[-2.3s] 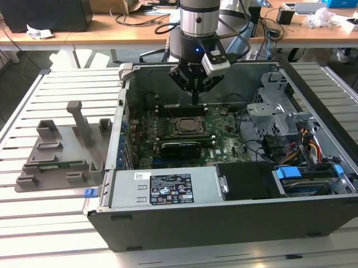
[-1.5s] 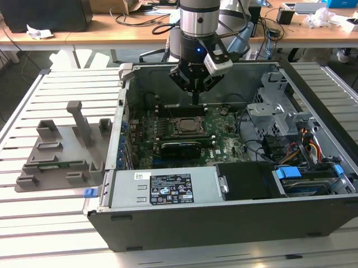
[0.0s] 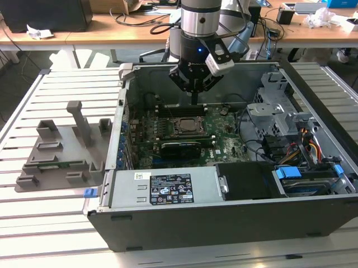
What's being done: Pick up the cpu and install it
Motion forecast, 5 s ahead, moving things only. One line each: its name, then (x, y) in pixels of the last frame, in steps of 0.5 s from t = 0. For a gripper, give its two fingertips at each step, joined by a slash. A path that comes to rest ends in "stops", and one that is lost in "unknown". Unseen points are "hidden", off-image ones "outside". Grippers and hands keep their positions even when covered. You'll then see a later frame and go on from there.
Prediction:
gripper: (197, 104)/(196, 104) (197, 104)/(196, 104) (195, 104)/(195, 104) (195, 104)/(195, 104) (195, 104)/(194, 104) (194, 104)/(194, 104) (193, 104)/(193, 104) (191, 105)/(191, 105) (188, 105)/(188, 105) (185, 103)/(185, 103) (181, 101)/(181, 101)

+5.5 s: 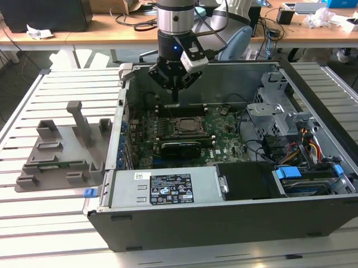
metal CPU socket lever: (169, 112) (169, 112) (169, 112) (169, 112) (169, 112) (169, 112) (169, 112) (170, 111) (172, 111) (174, 111) (177, 111)
gripper: (178, 101)/(177, 101) (176, 101)/(175, 101) (173, 101)/(173, 101) (171, 101)/(171, 101) (169, 101)/(169, 101) (165, 99)/(165, 99) (163, 100)/(163, 100) (164, 102)/(164, 102) (168, 102)/(168, 102) (174, 102)/(173, 102) (180, 102)/(180, 102)

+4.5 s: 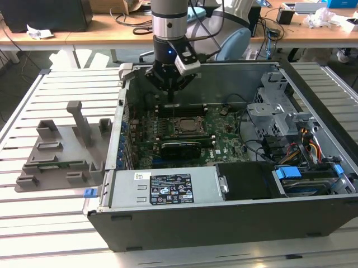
metal CPU socket lever: (174, 111) (177, 111) (180, 112) (183, 112) stops
gripper: (174, 102)/(173, 102) (180, 102)/(180, 102) (186, 102)/(186, 102) (189, 102)/(189, 102) (189, 102)/(189, 102) (192, 102)/(191, 102) (196, 103)/(195, 103) (198, 103)/(198, 103) (199, 103)/(199, 103) (198, 104)/(197, 104) (191, 105)/(191, 105)

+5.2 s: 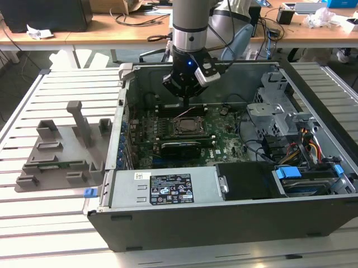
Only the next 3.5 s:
gripper: (189, 107)/(188, 107) (184, 111)/(184, 111) (184, 111)/(184, 111) (186, 111)/(186, 111) (188, 112)/(188, 112) (189, 113)/(189, 113) stops

